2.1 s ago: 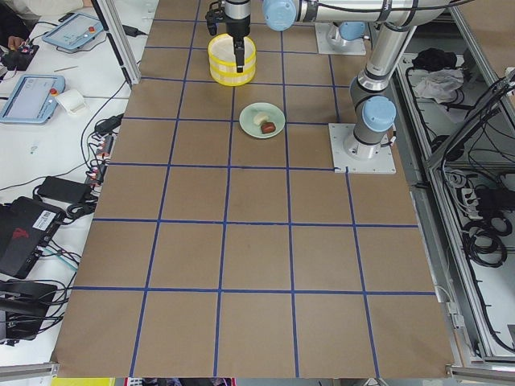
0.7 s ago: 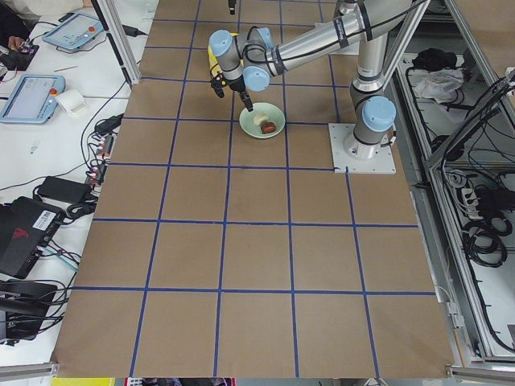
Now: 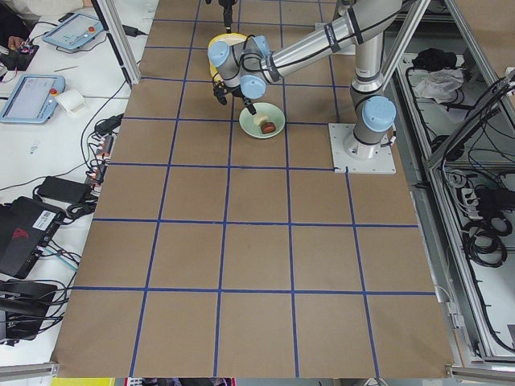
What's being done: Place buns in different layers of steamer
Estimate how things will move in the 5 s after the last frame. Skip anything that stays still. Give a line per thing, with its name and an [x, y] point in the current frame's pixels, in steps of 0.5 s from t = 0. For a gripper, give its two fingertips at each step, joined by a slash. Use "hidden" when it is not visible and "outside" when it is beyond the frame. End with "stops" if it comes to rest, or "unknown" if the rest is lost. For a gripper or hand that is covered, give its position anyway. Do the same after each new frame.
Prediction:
white bun: [261, 118] [261, 118] [261, 118] [261, 118] [261, 118] [260, 118] [260, 117] [258, 113] [251, 104] [240, 88] [225, 69]
yellow steamer layer: [232, 54] [232, 54] [232, 54] [232, 54] [232, 54] [231, 53] [230, 52] [229, 46] [229, 28] [230, 16] [232, 8]
robot's left gripper: [255, 113]/[248, 102] [260, 116]/[253, 105] [260, 119]/[254, 108] [261, 120]/[254, 110] [260, 122]/[254, 112] [260, 122]/[254, 113] [258, 122]/[253, 114] [253, 116]/[252, 115] [247, 107]/[247, 106] [237, 94]/[237, 93] [226, 72]/[226, 71]
robot's right gripper: [230, 34]/[231, 25] [230, 41]/[232, 31] [230, 42]/[231, 33] [229, 43]/[231, 36] [230, 43]/[231, 37] [230, 42]/[231, 39] [230, 40]/[230, 40] [231, 36]/[231, 35] [231, 17]/[231, 17] outside outside

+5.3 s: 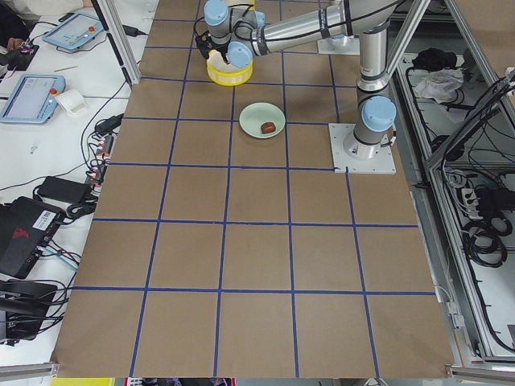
yellow steamer layer: [233, 2] [233, 4] [233, 5] [233, 5] [233, 4] [232, 6] [232, 7] [230, 12] [225, 23] [224, 33] [224, 43]
robot's left gripper: [226, 61]/[225, 60] [224, 59]/[223, 58] [223, 57]/[222, 55] [225, 60]/[220, 50] [229, 66]/[221, 49] [238, 88]/[231, 73] [253, 105]/[248, 92] [261, 112]/[257, 99] [263, 115]/[259, 103] [264, 118]/[260, 107] [266, 123]/[262, 112]
robot's right gripper: outside outside outside outside outside outside outside outside [226, 9]/[226, 8] [224, 27]/[224, 26] [226, 35]/[226, 34]

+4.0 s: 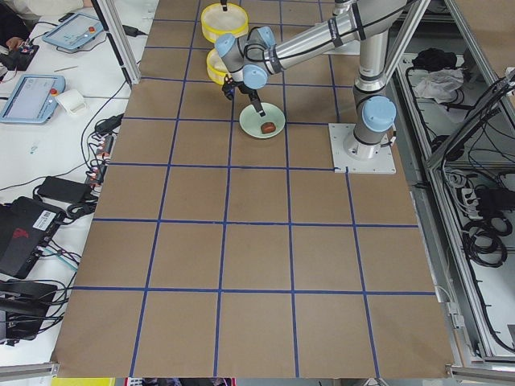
brown bun: [268, 127] [268, 127] [268, 127] [268, 127] [268, 127] [268, 127] [266, 126] [263, 123] [259, 120] [250, 111] [242, 104]
yellow steamer layer: [224, 24] [224, 34] [224, 43] [225, 49] [226, 50] [227, 51] [227, 52] stops
robot's left gripper: [263, 115]/[259, 104] [265, 118]/[260, 107] [266, 123]/[262, 113] [266, 126]/[262, 116] [266, 128]/[264, 120] [267, 128]/[264, 121] [268, 129]/[266, 122] [267, 127]/[266, 124] [257, 119]/[257, 118] [247, 110]/[247, 109] [244, 107]/[243, 106]
robot's right gripper: [226, 10]/[226, 9] [224, 28]/[224, 27] [226, 36]/[226, 35] [229, 38]/[229, 37] [230, 39]/[230, 38] [230, 39]/[230, 38] [230, 40]/[230, 39] [231, 40]/[231, 39] [231, 40]/[231, 39] [230, 41]/[231, 38] [225, 33]/[227, 24]

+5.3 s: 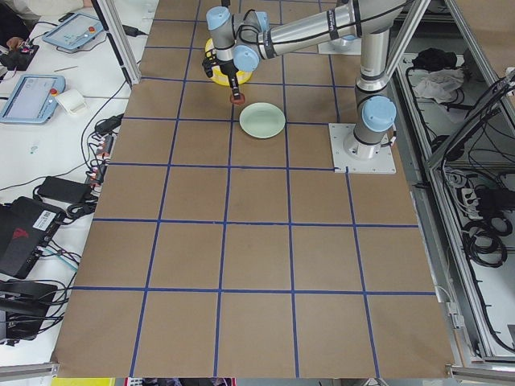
brown bun: [237, 99] [232, 81] [227, 64] [221, 46] [223, 50] [226, 57] stops
robot's left gripper: [237, 99]/[237, 98] [228, 80]/[228, 79] [222, 52]/[221, 51] [221, 45]/[220, 43] [225, 46]/[224, 43] [228, 51]/[222, 34] [229, 46]/[222, 28] [226, 56]/[221, 39] [227, 78]/[223, 64] [231, 84]/[227, 69] [235, 74]/[232, 58]
robot's right gripper: [227, 16]/[229, 7] outside stops

